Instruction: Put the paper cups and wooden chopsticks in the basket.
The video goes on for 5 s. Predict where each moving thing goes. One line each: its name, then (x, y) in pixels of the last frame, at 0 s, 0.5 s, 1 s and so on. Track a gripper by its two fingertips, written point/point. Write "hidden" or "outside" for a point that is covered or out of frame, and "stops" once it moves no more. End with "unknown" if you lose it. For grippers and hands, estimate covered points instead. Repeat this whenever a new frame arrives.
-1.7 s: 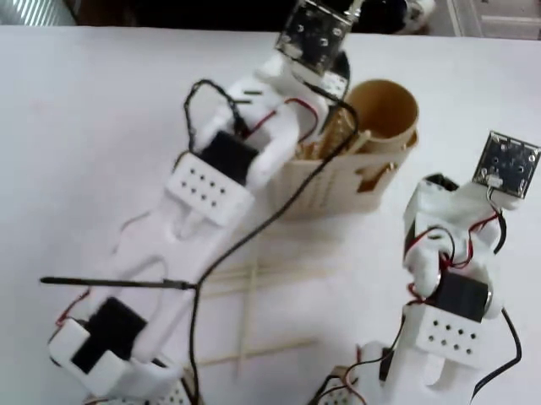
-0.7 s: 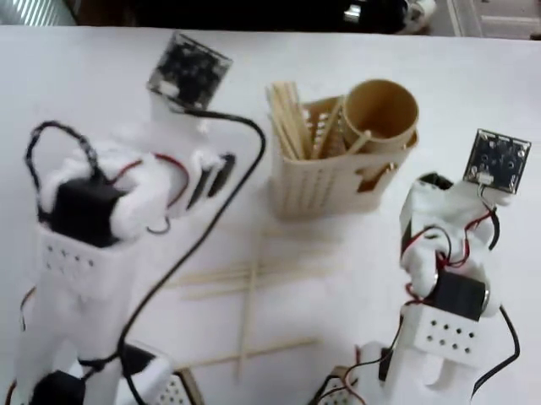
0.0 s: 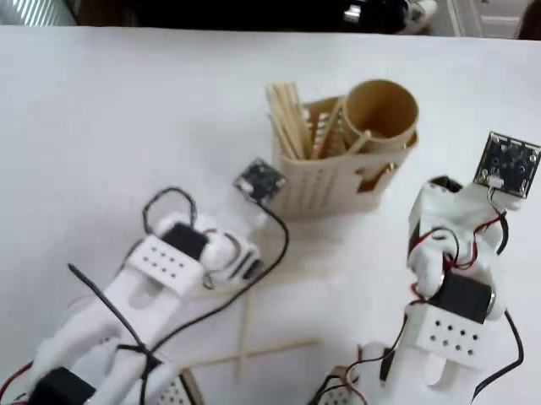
wooden chopstick: (249, 302) hidden hidden hidden hidden (265, 104) (307, 86) (325, 142) (327, 148) (328, 154) (328, 156)
wooden chopstick: (243, 273) (247, 268) (251, 262) (254, 257) stops
left gripper: (257, 271)/(232, 255) (253, 266)/(235, 254) (249, 261)/(238, 253) (242, 252)/(236, 246) (236, 191)/(229, 185) (277, 79)/(268, 74) (331, 28)/(311, 24) (354, 80)/(309, 74) (259, 114)/(212, 110) (164, 148)/(115, 146) (131, 195)/(87, 195)
right gripper: (435, 179)/(445, 177) (435, 179)/(445, 177) (435, 179)/(445, 177) (435, 179)/(445, 177) (435, 179)/(445, 177) (435, 179)/(445, 177) (435, 179)/(445, 177) (435, 179)/(445, 177) (403, 175)/(412, 173) (370, 170)/(378, 168) (303, 215)/(313, 203)

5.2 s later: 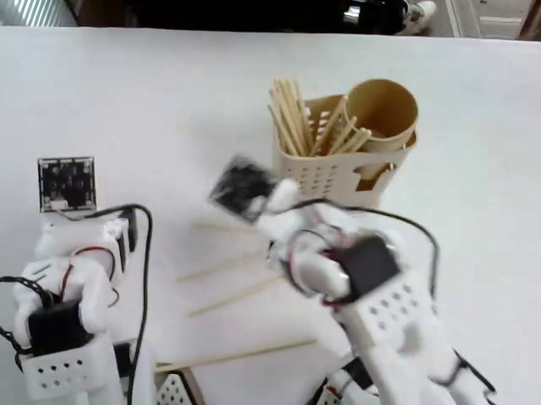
wooden chopstick: (266, 230) (266, 230) (266, 230) (266, 230) (266, 233) (262, 249) (258, 256) hidden hidden (330, 86) hidden
left gripper: (131, 211)/(90, 213) (120, 219)/(83, 224) (110, 220)/(73, 228) (100, 221)/(64, 232) (91, 221)/(56, 235) stops
right gripper: (271, 247)/(282, 230) (239, 275)/(253, 235) (233, 275)/(247, 232) (228, 276)/(241, 228) (224, 274)/(235, 228) (226, 265)/(231, 244) (226, 240)/(229, 232) (225, 192)/(230, 184) (239, 140)/(247, 134) (311, 74)/(322, 72) (316, 70)/(351, 58)

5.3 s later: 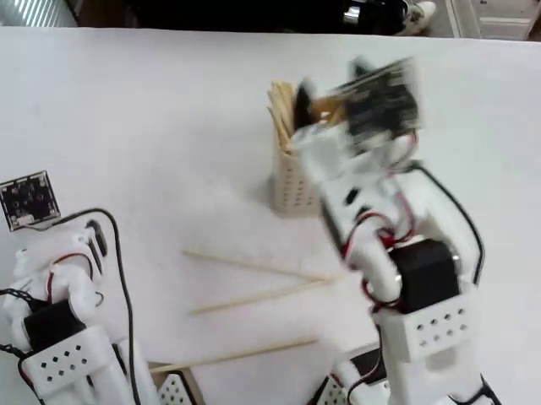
wooden chopstick: (258, 267) (258, 267) (258, 267) (258, 267) hidden hidden (281, 112) (318, 113) (318, 142) stops
left gripper: (92, 222)/(57, 235) (92, 222)/(57, 235) (92, 222)/(57, 235) (92, 222)/(57, 235) (92, 222)/(57, 235) (92, 222)/(57, 235) (92, 222)/(57, 235) (93, 222)/(57, 236) (116, 221)/(81, 227) (155, 218)/(121, 211) (216, 318)/(205, 284)
right gripper: (304, 82)/(358, 60) (252, 251)/(274, 217) (237, 275)/(248, 242) (235, 268)/(243, 248) (232, 250)/(239, 237) (229, 217)/(234, 210) (276, 102)/(288, 99) (314, 65)/(345, 61) (342, 113)/(372, 108) (385, 175)/(393, 174) (414, 175)/(423, 174)

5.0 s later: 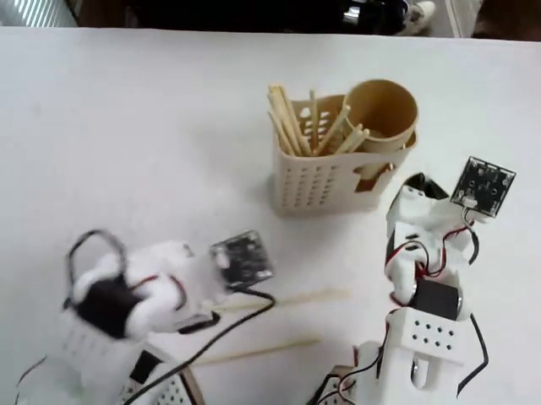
wooden chopstick: (270, 302) (270, 302) (270, 302) (270, 302) (270, 302) (270, 302) (270, 302) (268, 301) (264, 299) (258, 258) (251, 191)
wooden chopstick: (235, 355) (235, 355) (234, 350) (230, 335) (230, 334) (231, 328) (232, 318) (232, 311) (228, 305) (221, 285) (214, 256)
left gripper: (216, 318)/(205, 284) (239, 357)/(237, 315) (259, 368)/(254, 328) (264, 337)/(261, 325) (262, 342)/(260, 322) (258, 340)/(254, 311) (253, 325)/(249, 299) (258, 318)/(255, 296) (260, 312)/(257, 294) (253, 269)/(250, 255) (245, 202)/(240, 191)

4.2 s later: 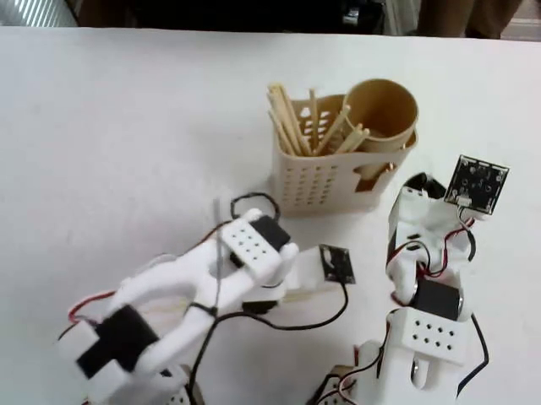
wooden chopstick: (315, 143) (315, 143) (315, 143) (315, 143) (315, 143) hidden hidden (302, 141) stops
wooden chopstick: (262, 298) (255, 231) (249, 165) (242, 98) (290, 69) (307, 122) (313, 158) (314, 164) stops
wooden chopstick: (225, 303) (218, 274) (211, 244) (204, 215) stops
left gripper: (258, 309)/(255, 293) (250, 242)/(246, 229) (242, 175)/(236, 166) (234, 108)/(227, 102) (295, 61)/(286, 57) (324, 96)/(288, 86) (271, 160)/(236, 135) (208, 209)/(192, 171) (205, 226)/(197, 186) (201, 243)/(203, 201) (195, 258)/(199, 209)

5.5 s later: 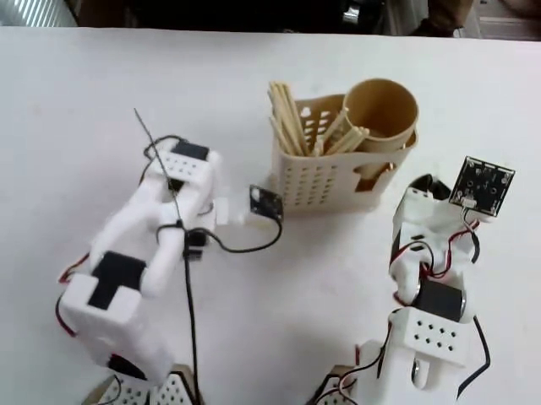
wooden chopstick: (204, 215) hidden (206, 256) (208, 261) (209, 262) (211, 261) (226, 222) (245, 174) (290, 53) (310, 60) (310, 114)
left gripper: (194, 259)/(198, 211) (198, 194)/(195, 186) (203, 243)/(202, 226) (218, 258)/(216, 234) (236, 281)/(232, 248) (242, 274)/(239, 258) (248, 227)/(245, 217) (255, 172)/(250, 164) (309, 33)/(301, 26) (326, 18)/(317, 16) (330, 84)/(320, 81)

